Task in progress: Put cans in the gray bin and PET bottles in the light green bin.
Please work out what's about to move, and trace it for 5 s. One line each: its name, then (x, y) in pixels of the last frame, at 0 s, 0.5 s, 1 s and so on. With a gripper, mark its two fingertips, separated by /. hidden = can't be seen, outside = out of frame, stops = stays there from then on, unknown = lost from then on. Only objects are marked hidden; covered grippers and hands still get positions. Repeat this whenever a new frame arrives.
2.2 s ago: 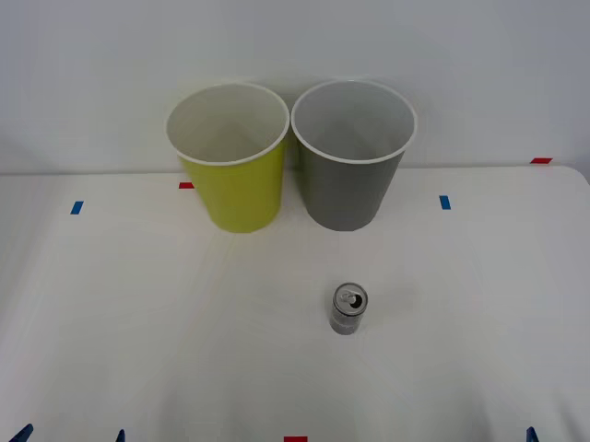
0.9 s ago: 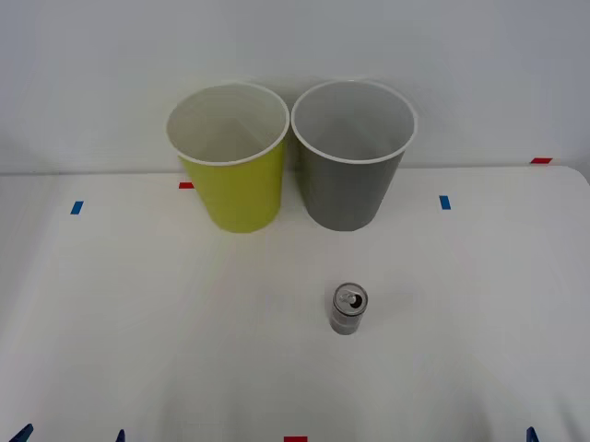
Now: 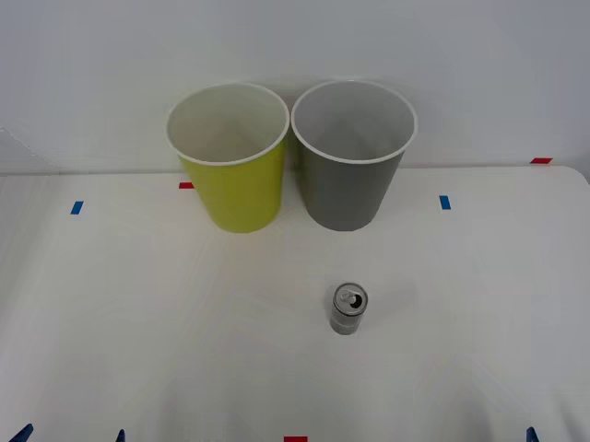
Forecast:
right gripper: (531, 428)/(588, 432) (531, 428)/(588, 432) (531, 428)/(588, 432) (531, 428)/(588, 432) (531, 428)/(588, 432) (531, 428)/(588, 432) (531, 428)/(588, 432) (519, 428)/(588, 431) (470, 413)/(552, 408) (403, 381)/(474, 359) (368, 353)/(434, 330)

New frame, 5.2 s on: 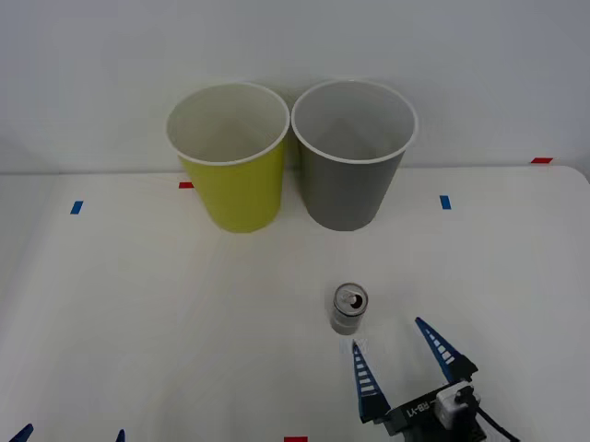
silver and black soda can: (348, 308) (348, 308) (349, 308) (354, 307) (358, 304) (359, 296) (365, 268) (377, 229) (381, 159) (385, 112) (387, 69)
right gripper: (354, 342)/(418, 319) (338, 329)/(400, 307) (327, 305)/(388, 285) (329, 293)/(379, 277) (336, 290)/(374, 278) (341, 283)/(369, 275) (346, 254)/(374, 245) (355, 216)/(387, 207) (358, 145)/(392, 134) (362, 97)/(396, 89) (364, 54)/(398, 48)

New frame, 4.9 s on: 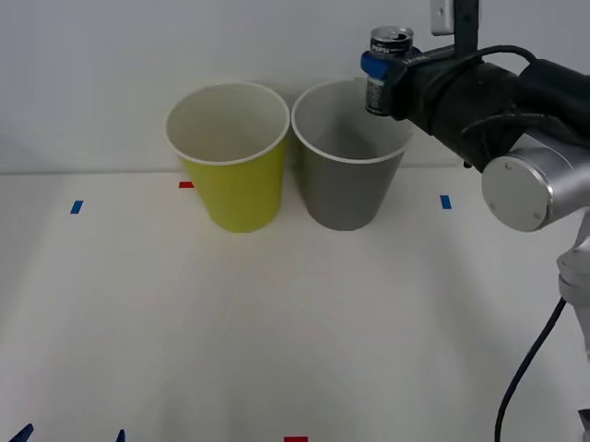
silver and black soda can: (389, 71) (375, 56) (361, 104) hidden hidden hidden hidden hidden hidden hidden hidden
right gripper: (365, 56)/(399, 50) (354, 41)/(387, 35) (339, 38)/(382, 28) (327, 23)/(388, 11) (350, 30)/(427, 12) (415, 97)/(497, 78) (459, 164)/(542, 152) (478, 211)/(560, 204) (496, 258)/(578, 257) (508, 313)/(588, 314) (509, 359)/(588, 361)

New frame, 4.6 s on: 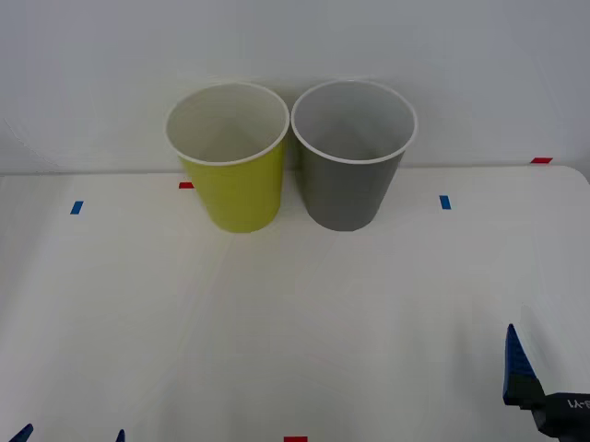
right gripper: (511, 324)/(588, 325) (511, 367)/(588, 368) (519, 404)/(588, 407) (526, 424)/(588, 427) stops

